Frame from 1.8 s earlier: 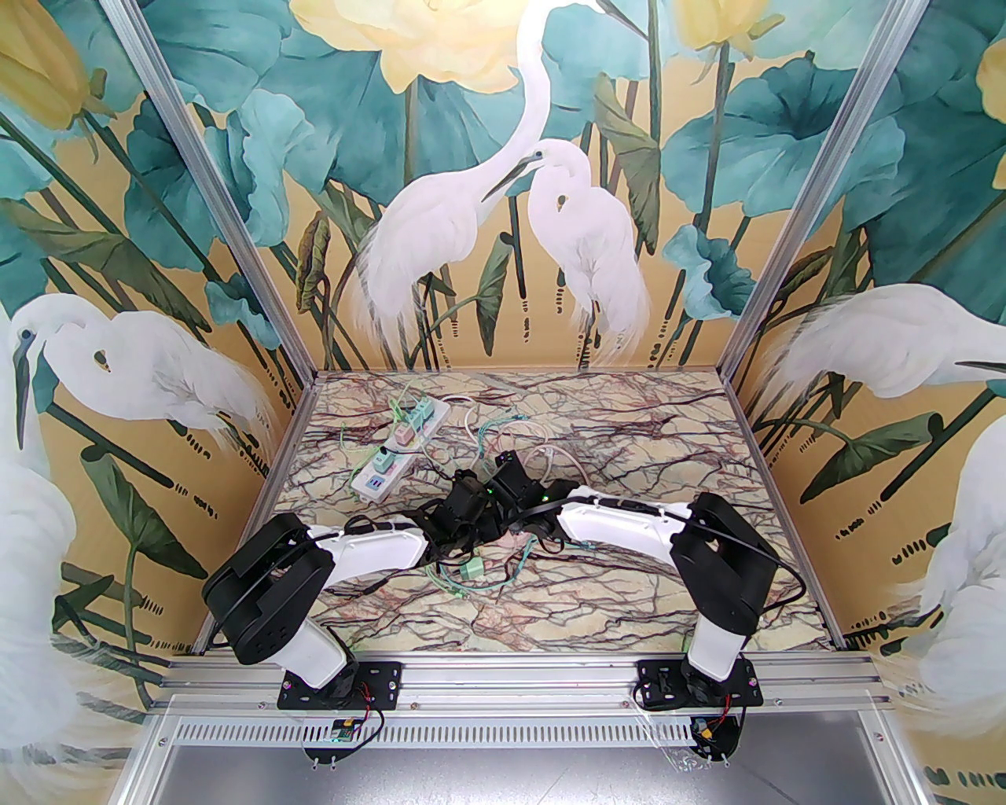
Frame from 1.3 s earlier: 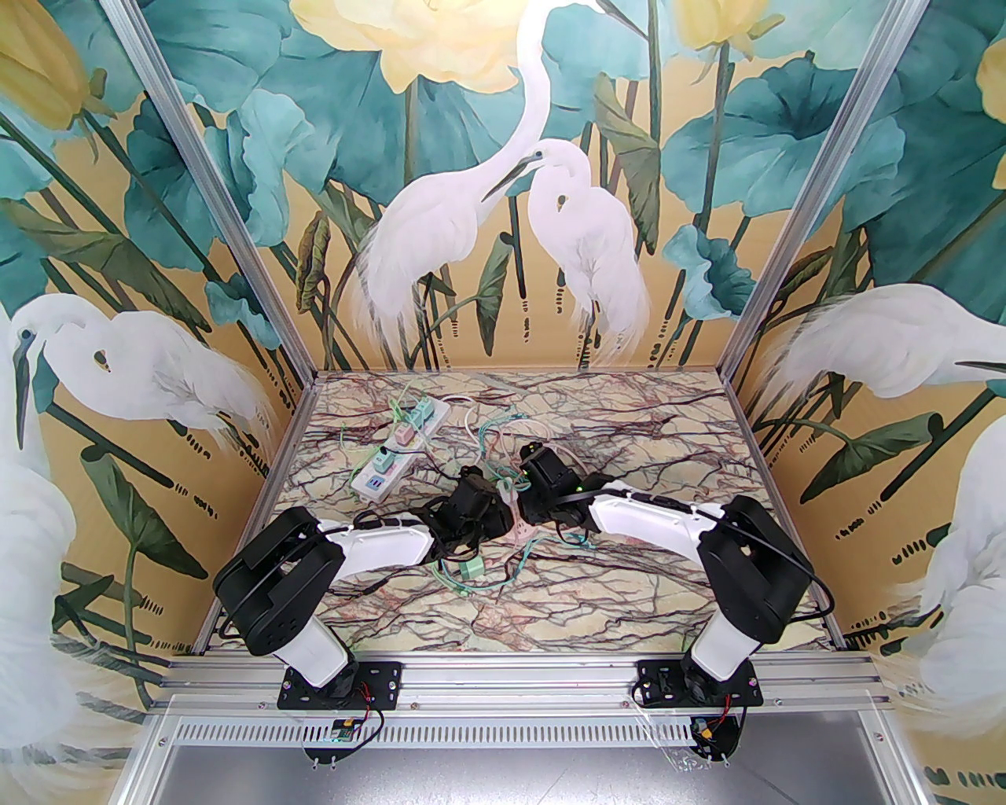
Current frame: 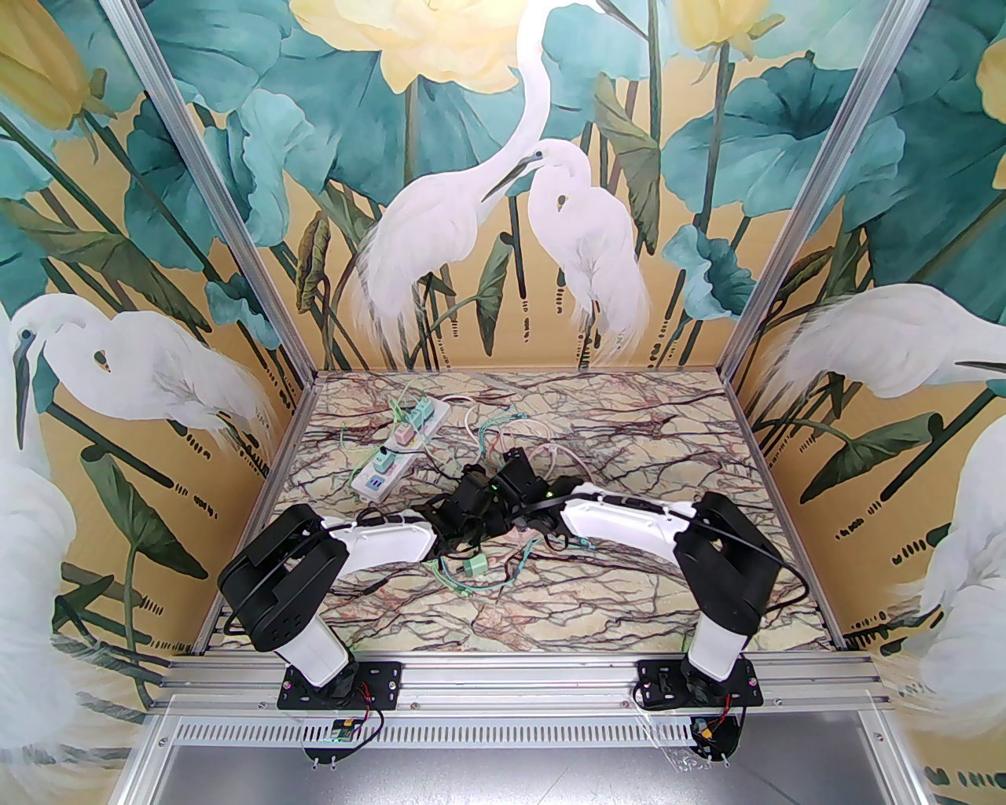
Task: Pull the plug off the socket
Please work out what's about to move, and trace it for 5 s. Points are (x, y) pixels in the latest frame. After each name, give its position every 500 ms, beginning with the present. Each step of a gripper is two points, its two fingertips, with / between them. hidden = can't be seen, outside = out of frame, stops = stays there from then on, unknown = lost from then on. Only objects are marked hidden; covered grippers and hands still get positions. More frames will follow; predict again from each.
light green charger: (476, 564) (478, 563) (479, 561) (481, 560) (481, 560) (481, 560) (481, 560) (484, 559) (489, 556) (494, 554) (507, 551)
left gripper: (505, 509)/(509, 530) (506, 508)/(512, 528) (507, 507)/(513, 528) (508, 506)/(514, 527) (504, 501)/(509, 525) (499, 498)/(503, 525) (487, 506)/(492, 531) (486, 505)/(491, 531) (485, 503)/(489, 529) (483, 501)/(486, 527) (507, 497)/(507, 528)
right gripper: (509, 524)/(505, 503) (524, 524)/(519, 503) (522, 524)/(517, 503) (519, 525)/(513, 503) (575, 512)/(573, 491) (621, 501)/(624, 481) (613, 500)/(615, 480) (601, 504)/(601, 480) (577, 514)/(575, 489) (552, 524)/(549, 499) (548, 530)/(546, 505)

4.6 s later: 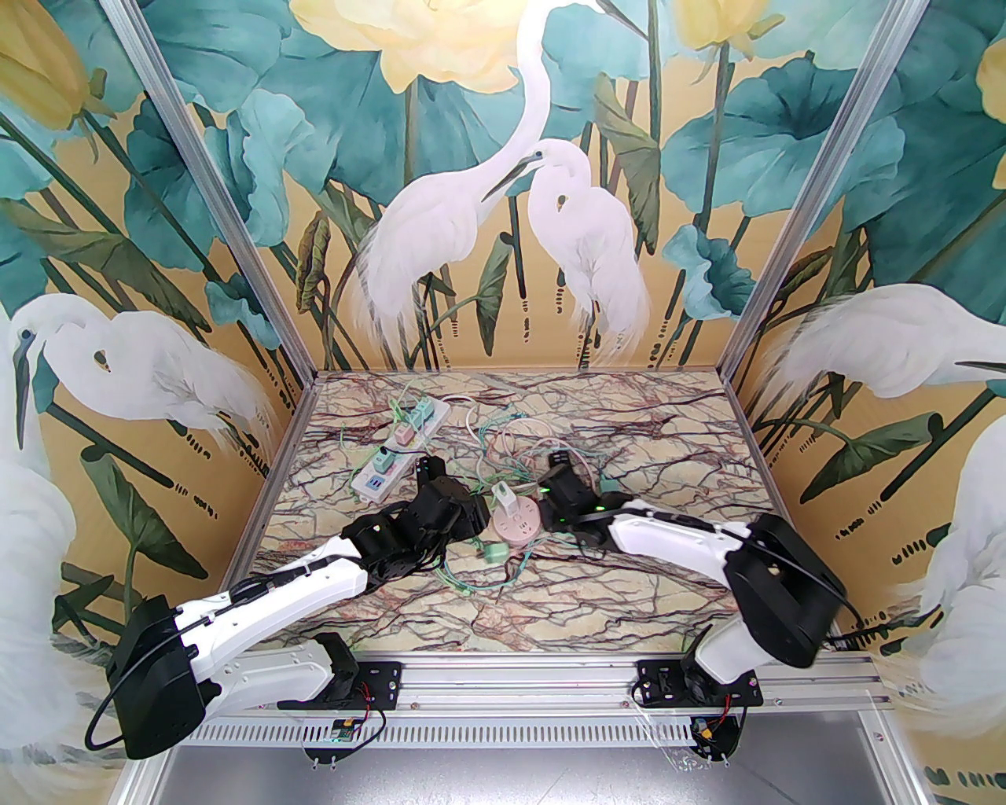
round pink socket: (517, 520) (517, 520) (517, 520) (516, 520) (512, 517) (495, 523) (489, 525) stops
light green charger: (495, 553) (512, 550) stops
left gripper: (483, 500)/(486, 527) (516, 497)/(515, 528) (528, 494)/(523, 523) (527, 490)/(520, 515) (527, 486)/(520, 509) (510, 492)/(503, 516) (499, 492)/(493, 516) (495, 486)/(487, 509) stops
right gripper: (545, 527)/(542, 502) (549, 531)/(548, 506) (552, 531)/(552, 505) (553, 528)/(553, 503) (553, 528)/(553, 503) (537, 530)/(537, 505) (514, 524)/(515, 499) (508, 520)/(509, 498) (507, 516)/(508, 494) stops

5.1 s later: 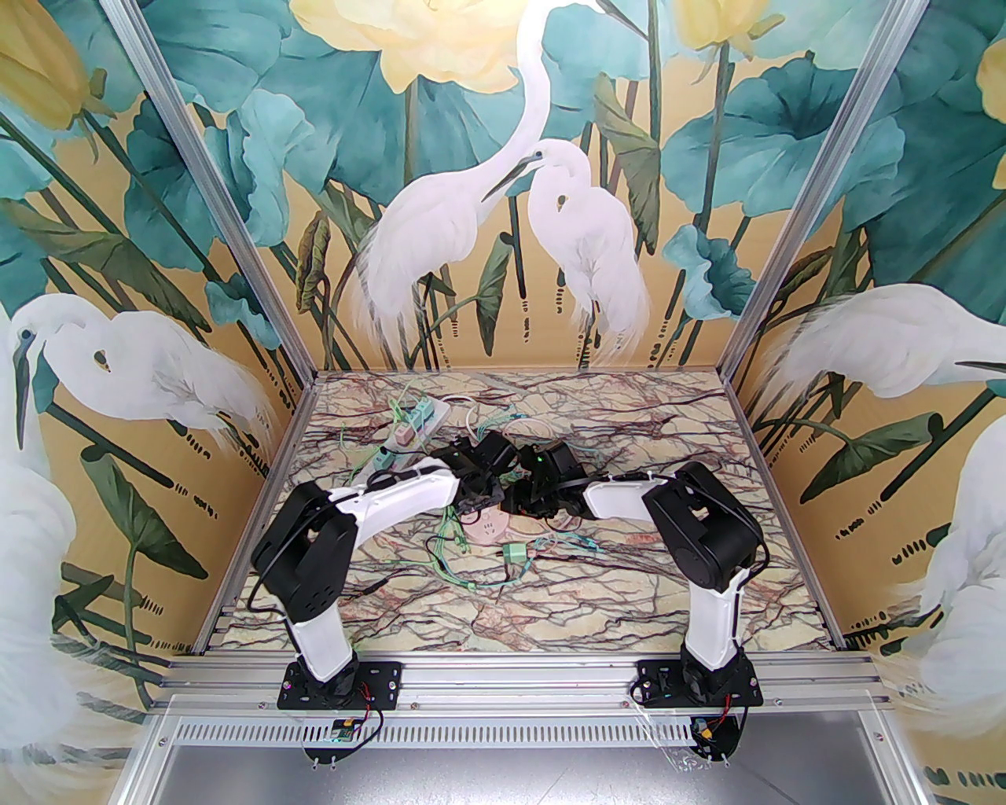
right gripper: (503, 513)/(506, 491) (503, 513)/(506, 491) (501, 513)/(504, 491) (499, 513)/(502, 491) (496, 513)/(499, 491) (494, 513)/(497, 491) (492, 513)/(495, 491) (493, 515)/(496, 493) (489, 513)/(492, 491) stops

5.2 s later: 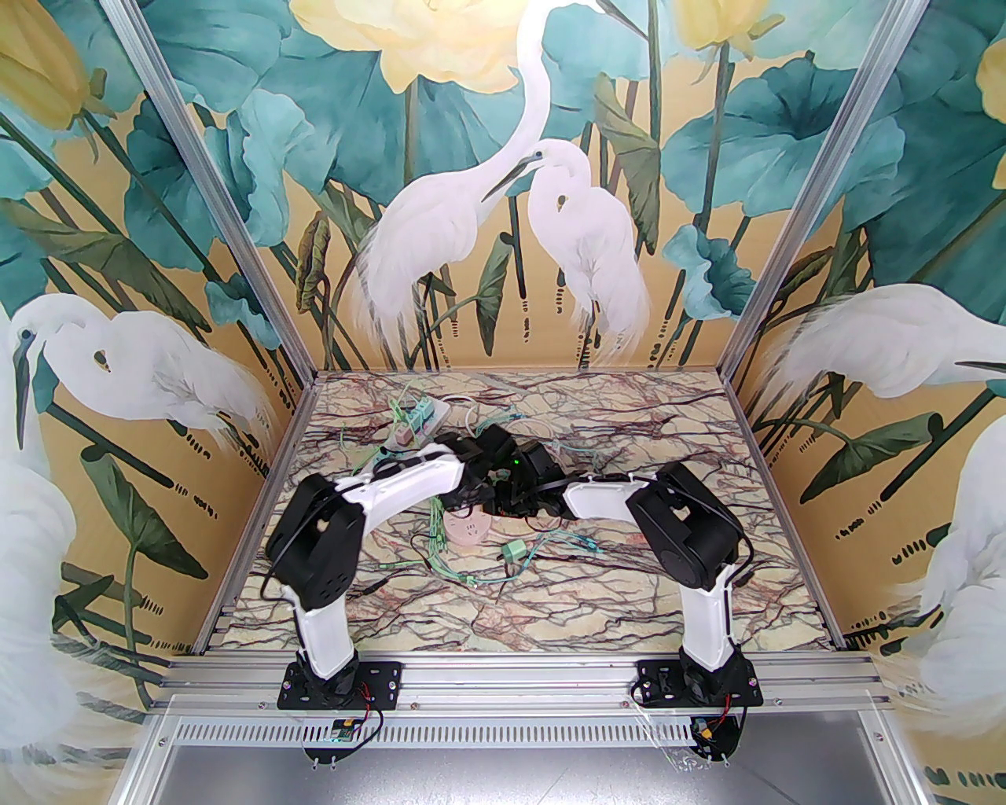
left gripper: (476, 483)/(468, 506) (472, 484)/(464, 507) (470, 487)/(462, 511) (471, 491)/(462, 515) (475, 490)/(466, 515) (476, 486)/(467, 511) (470, 486)/(461, 510) (461, 488)/(452, 512) (453, 490)/(442, 514) (443, 512)/(431, 536) (423, 521)/(407, 542)
right gripper: (483, 514)/(486, 492) (479, 514)/(482, 492) (480, 517)/(482, 494) (483, 523)/(484, 498) (484, 526)/(484, 501) (482, 525)/(482, 500) (485, 528)/(485, 502) (493, 535)/(493, 509) (500, 543)/(500, 516) (513, 538)/(513, 510) (522, 535)/(522, 508)

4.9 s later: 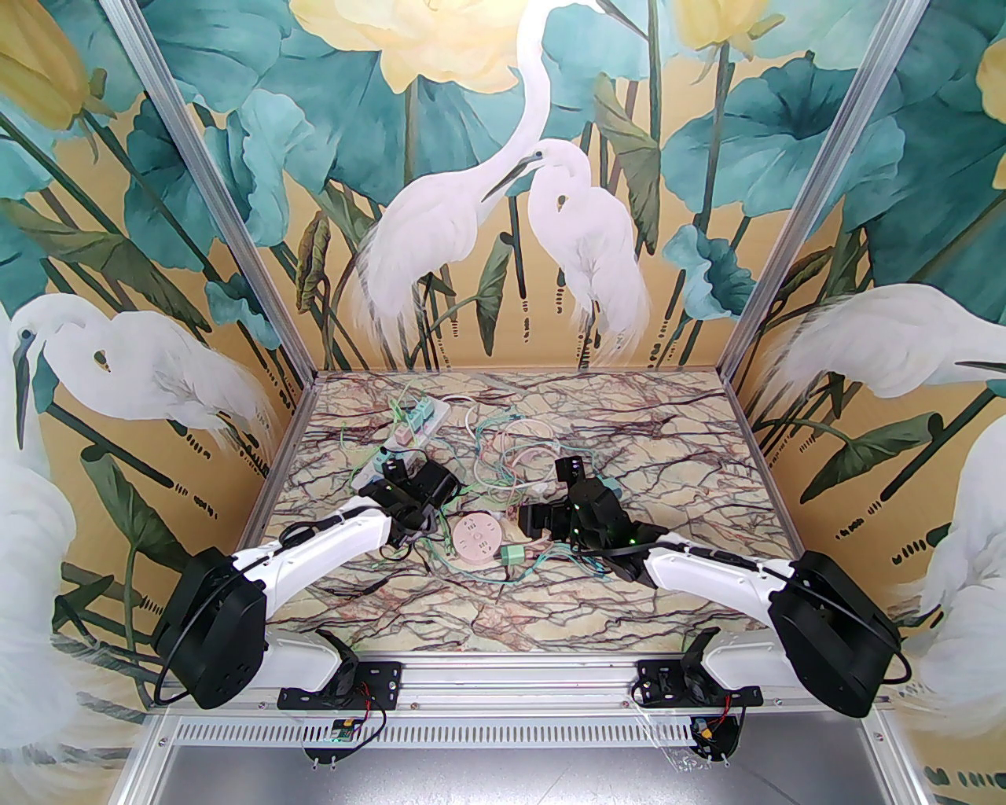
white power strip: (401, 448) (401, 448) (401, 448) (401, 448) (401, 448) (401, 448) (417, 447) (424, 447) (428, 445) (456, 445) (472, 447)
small turquoise plug: (383, 461) (383, 461) hidden hidden (383, 461) (383, 461) (414, 459) (428, 458) (432, 457) (461, 457) (478, 458)
left gripper: (429, 517)/(413, 539) (401, 535)/(383, 555) (422, 495)/(419, 520) (411, 470)/(409, 495) (379, 453)/(367, 476) (368, 448)/(352, 471) (394, 452)/(380, 476) (406, 447)/(393, 469) (409, 436)/(395, 457) (438, 443)/(424, 464) (456, 451)/(441, 471)
right gripper: (522, 535)/(522, 508) (522, 535)/(522, 508) (522, 533)/(522, 507) (526, 525)/(525, 499) (532, 512)/(531, 486) (532, 509)/(532, 482) (530, 511)/(530, 484) (530, 512)/(529, 485) (528, 513)/(527, 486) (526, 513)/(525, 486) (516, 501)/(514, 475)

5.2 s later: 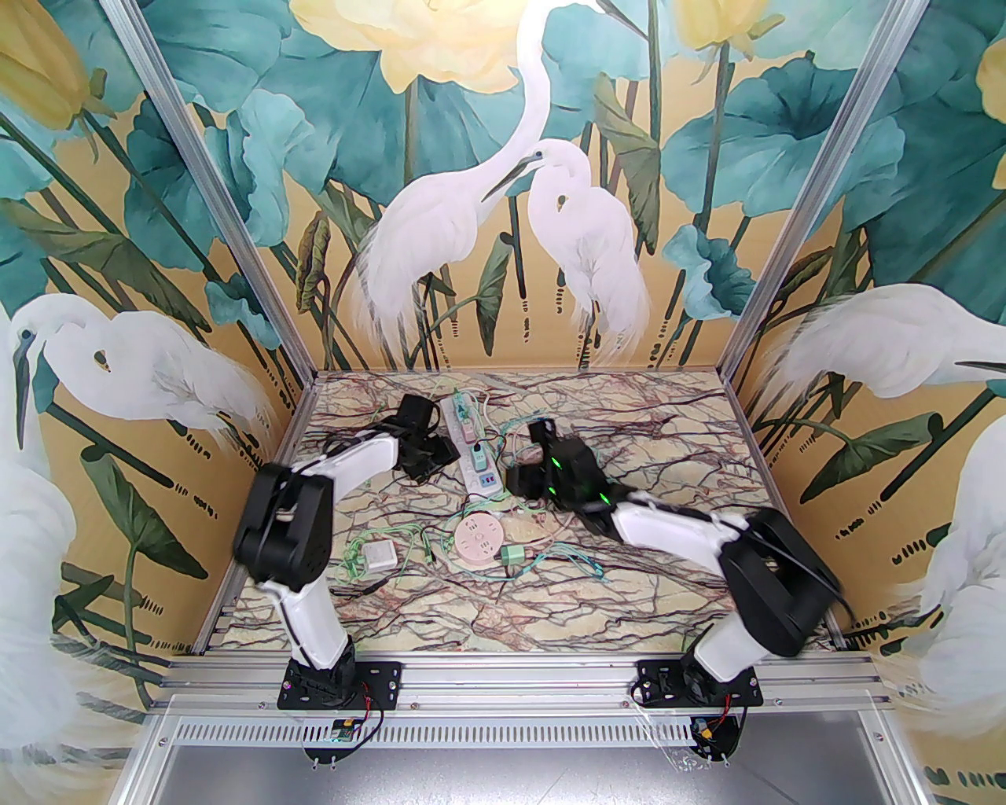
left gripper: (457, 451)/(442, 472) (467, 450)/(459, 473) (476, 448)/(476, 475) (481, 449)/(479, 473) (486, 450)/(478, 470) (484, 450)/(476, 470) (481, 447)/(473, 467) (486, 443)/(476, 464) (506, 436)/(496, 455) (527, 429)/(516, 447) (544, 423)/(531, 440)
right gripper: (509, 494)/(508, 469) (503, 486)/(503, 462) (496, 478)/(498, 456) (494, 478)/(496, 456) (492, 480)/(495, 459) (490, 478)/(494, 459) (484, 478)/(489, 459) (483, 476)/(487, 458) (508, 474)/(514, 453) (534, 471)/(540, 449) (555, 469)/(561, 445)

